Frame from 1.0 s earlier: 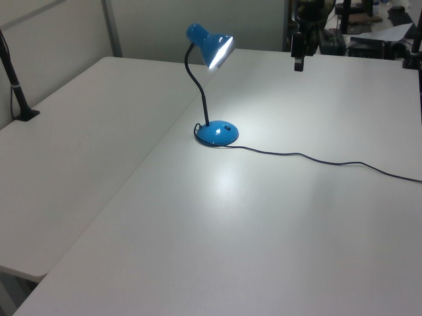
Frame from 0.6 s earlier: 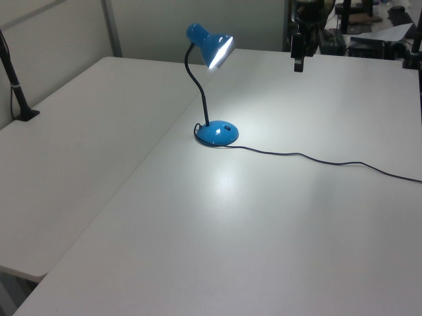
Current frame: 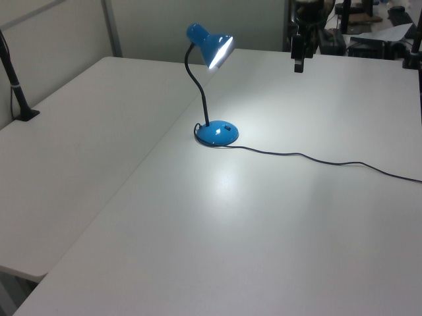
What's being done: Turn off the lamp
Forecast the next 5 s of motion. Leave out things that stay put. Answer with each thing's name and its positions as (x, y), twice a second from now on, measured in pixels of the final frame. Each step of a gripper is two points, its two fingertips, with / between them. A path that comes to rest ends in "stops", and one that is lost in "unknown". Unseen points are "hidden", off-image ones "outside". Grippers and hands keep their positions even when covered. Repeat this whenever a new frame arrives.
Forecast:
gripper: (308, 58)/(299, 72) (304, 67)/(302, 72) (296, 70)/(296, 70) (257, 88)/(257, 88) (240, 101)/(240, 101) (233, 112)/(233, 113) (230, 121)/(230, 121) (233, 123)/(233, 123) (232, 124)/(232, 124) (229, 123)/(229, 123) (230, 127)/(230, 127)

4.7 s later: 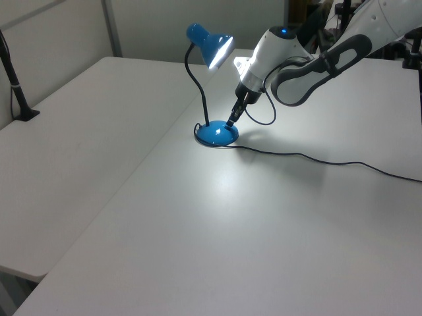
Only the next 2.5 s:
gripper: (230, 125)/(230, 125) (230, 127)/(230, 127) (237, 127)/(236, 130) (275, 98)/(273, 107) (299, 71)/(296, 85) (311, 54)/(306, 68)

